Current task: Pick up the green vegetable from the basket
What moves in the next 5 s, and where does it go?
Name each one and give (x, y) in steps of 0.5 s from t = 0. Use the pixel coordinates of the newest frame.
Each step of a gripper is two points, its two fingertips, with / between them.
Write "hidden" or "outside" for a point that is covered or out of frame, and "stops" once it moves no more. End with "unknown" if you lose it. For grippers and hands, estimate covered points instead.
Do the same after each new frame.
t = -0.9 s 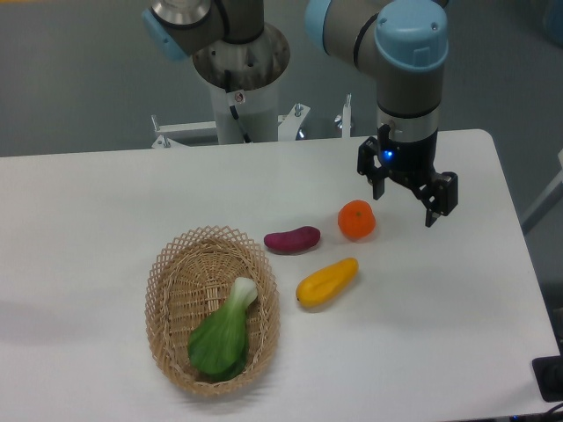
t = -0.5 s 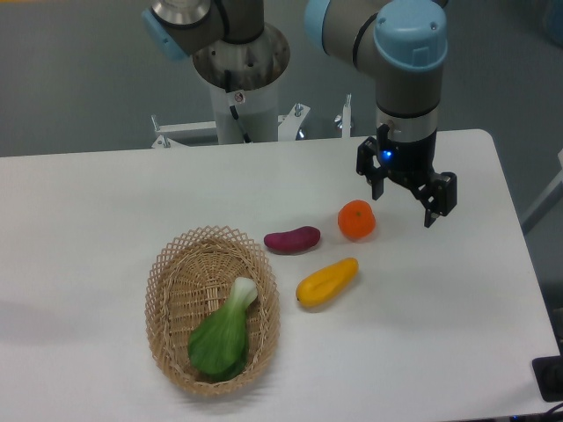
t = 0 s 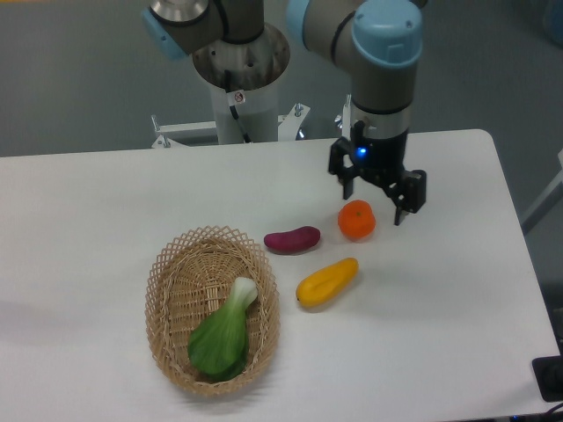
green bok choy: (223, 332) (223, 332) (223, 332) (223, 332) (223, 332) (222, 332) (221, 332) (229, 335) (257, 339) (304, 332) (378, 306)
oval wicker basket: (212, 310) (212, 310) (212, 310) (212, 310) (212, 310) (212, 310) (212, 310) (216, 315) (226, 325) (232, 330) (232, 331)
gripper: (397, 220)/(352, 195) (322, 251)/(272, 233) (257, 284)/(212, 264) (251, 297)/(207, 277) (255, 305)/(213, 285) (260, 305)/(218, 286) (251, 301)/(230, 292) (247, 302)/(234, 296) (282, 310)/(268, 304) (323, 296)/(307, 290) (402, 273)/(386, 267)

